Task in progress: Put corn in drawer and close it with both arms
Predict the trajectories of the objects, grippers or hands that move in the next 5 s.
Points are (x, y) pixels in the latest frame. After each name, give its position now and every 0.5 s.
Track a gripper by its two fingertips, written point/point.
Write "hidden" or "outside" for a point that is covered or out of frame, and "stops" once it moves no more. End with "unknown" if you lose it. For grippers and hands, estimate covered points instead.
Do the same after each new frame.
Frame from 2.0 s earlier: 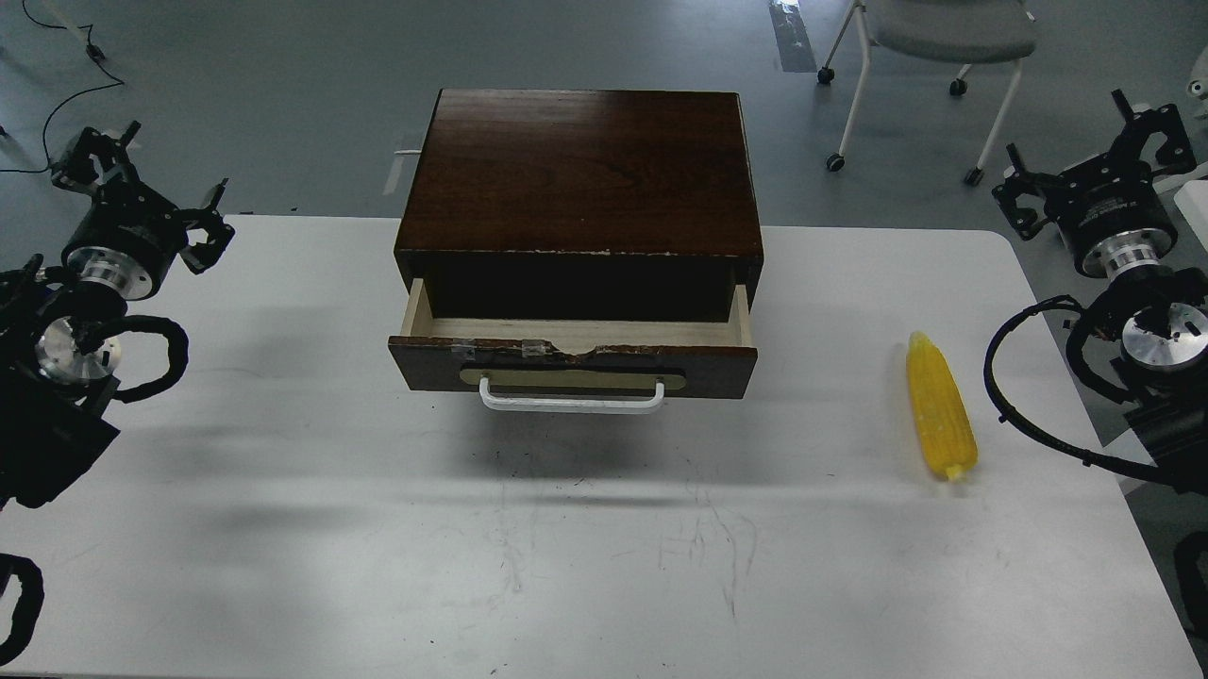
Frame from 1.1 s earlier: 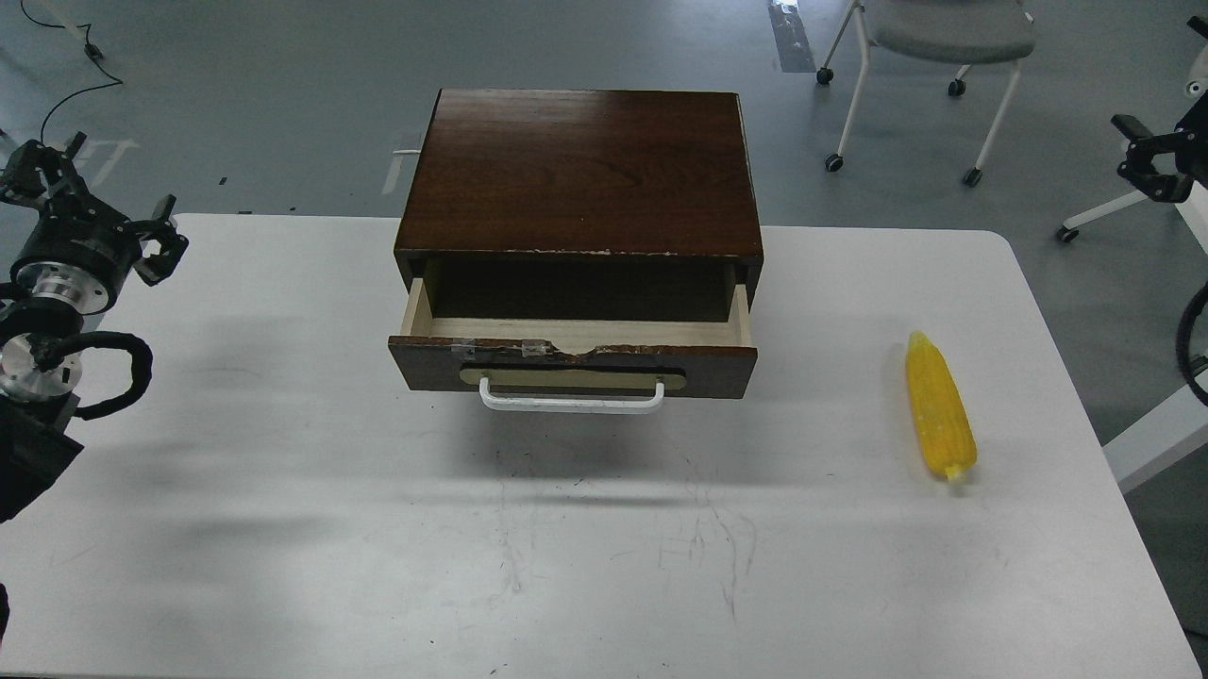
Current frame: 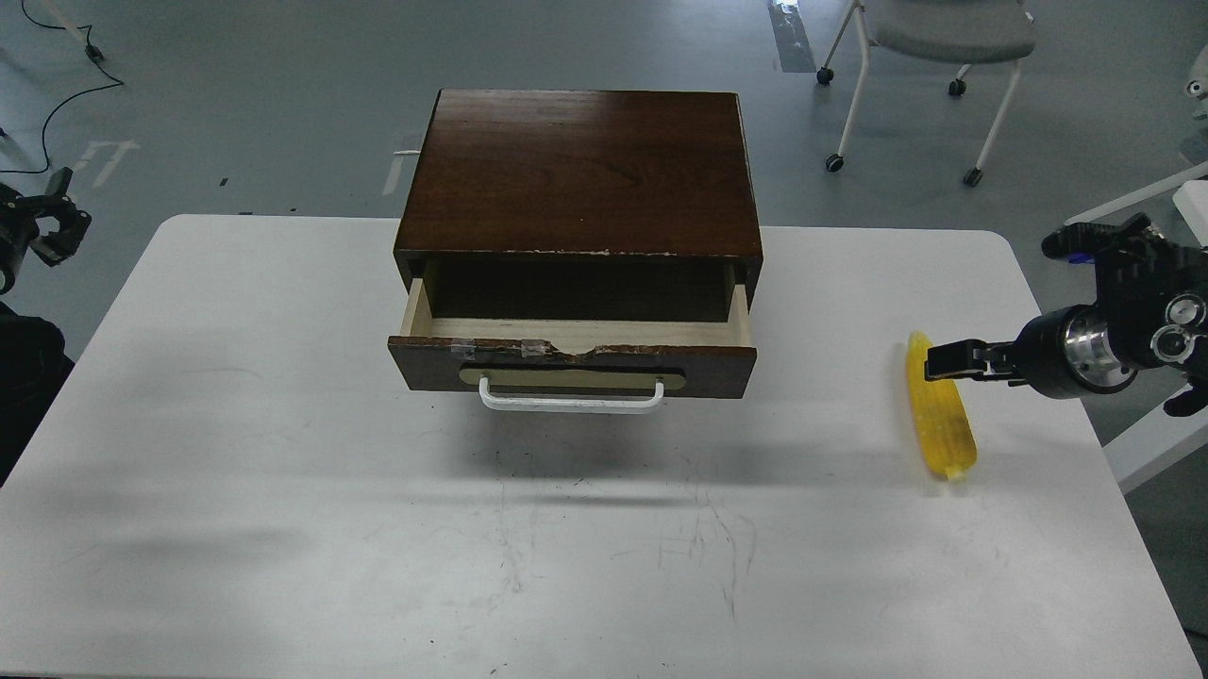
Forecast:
yellow corn cob: (940, 407) (933, 411) (956, 333) (893, 87) (679, 102) (564, 237) (564, 288) (604, 305) (610, 299) (615, 326) (610, 316)
robot's left gripper: outside/(44, 166) outside/(46, 167) outside/(7, 160) outside/(18, 174) outside outside outside outside outside outside outside
robot's right gripper: (923, 382)/(998, 388) (922, 428)/(946, 430) (953, 338)/(960, 338) (869, 54)/(873, 52) (620, 163)/(621, 159) (561, 277)/(560, 252) (624, 342)/(623, 255) (633, 331)/(641, 238) (681, 55)/outside outside outside

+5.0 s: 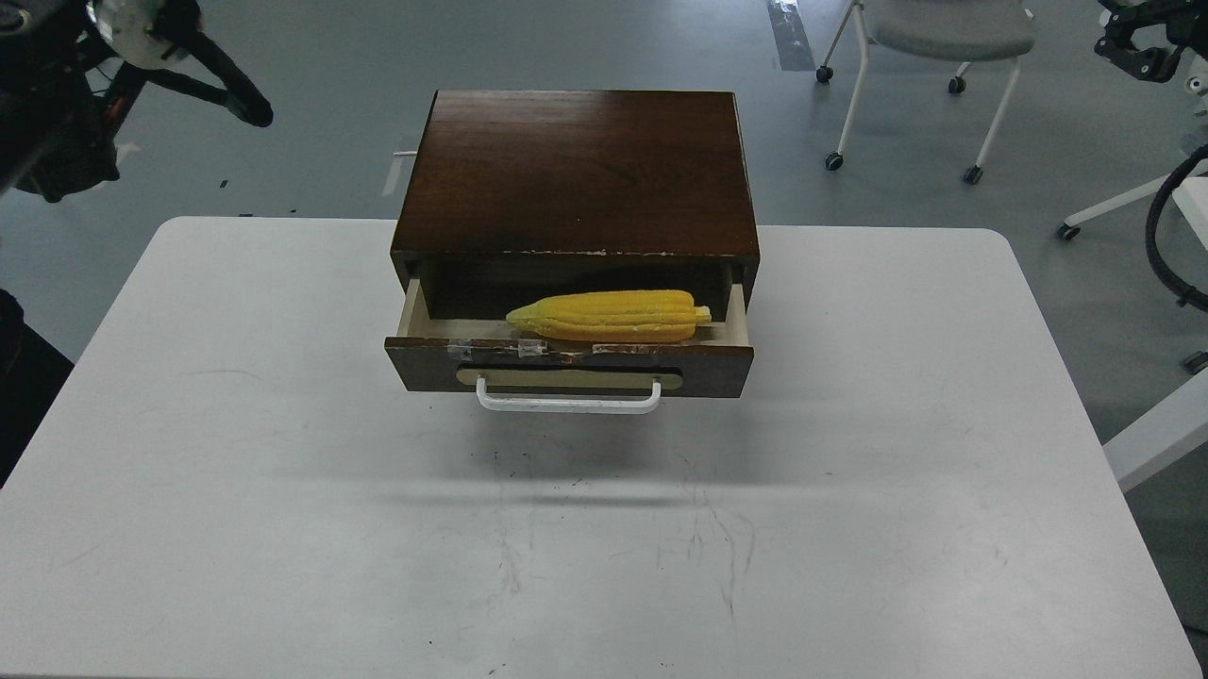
wooden drawer with white handle: (574, 338) (574, 338) (574, 338) (574, 338) (574, 338) (574, 333) (575, 316) (576, 295) (578, 285) stops
robot's left gripper: outside (751, 273)/(751, 273) (678, 434)/(678, 434) (627, 445)/(627, 445) (602, 418)/(602, 418) (581, 407)/(581, 407) (556, 373)/(556, 373) (521, 343)/(521, 343) (522, 316)/(522, 316) (513, 323)/(513, 323) (526, 348)/(526, 348)
robot's right gripper: outside outside/(1133, 112) (1140, 189)/(1043, 215) outside/(1112, 209) outside/(1119, 209) outside/(1121, 208) outside/(1125, 212) outside/(1118, 214) outside/(1115, 226) outside/(1122, 234) outside/(1127, 237)

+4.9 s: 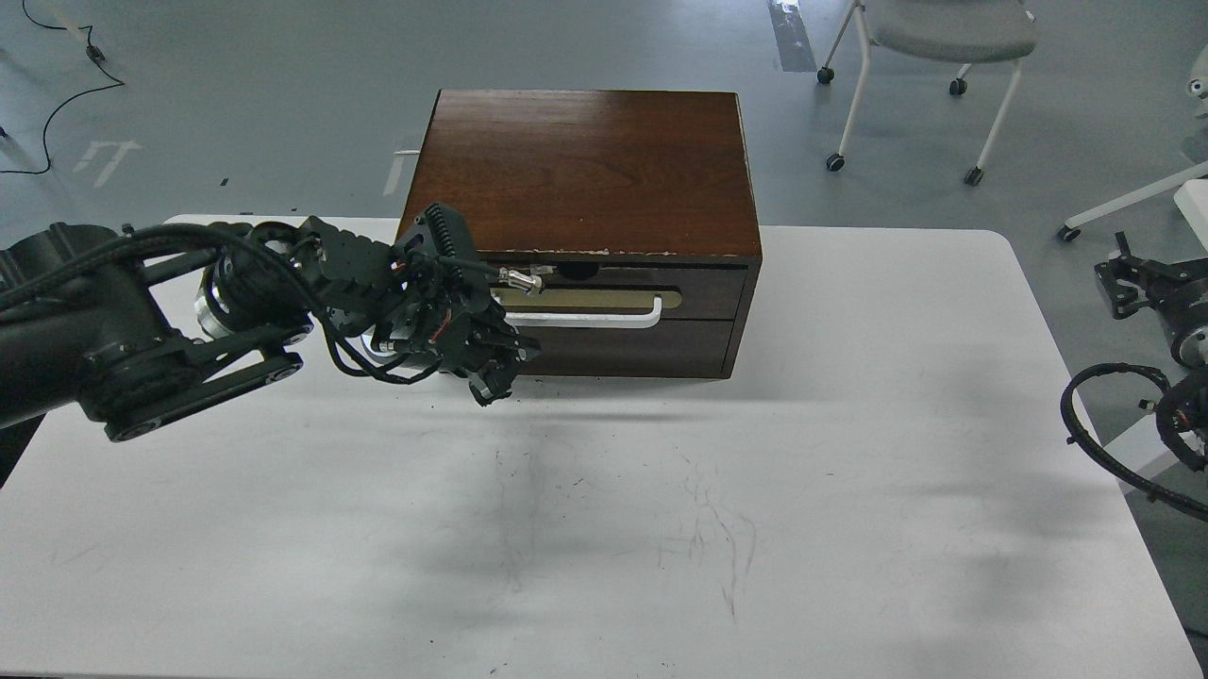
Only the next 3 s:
robot's left gripper: (525, 345)/(525, 345) (529, 340)/(529, 340) (530, 327)/(530, 327) (519, 319)/(519, 319) (542, 341)/(542, 341) (559, 200)/(510, 204) outside/(184, 50)
robot's right gripper: outside/(1126, 236) outside/(1127, 238) outside/(1128, 237) outside/(1129, 239) outside/(1135, 244) outside/(1109, 244) (1200, 203)/(1097, 231)

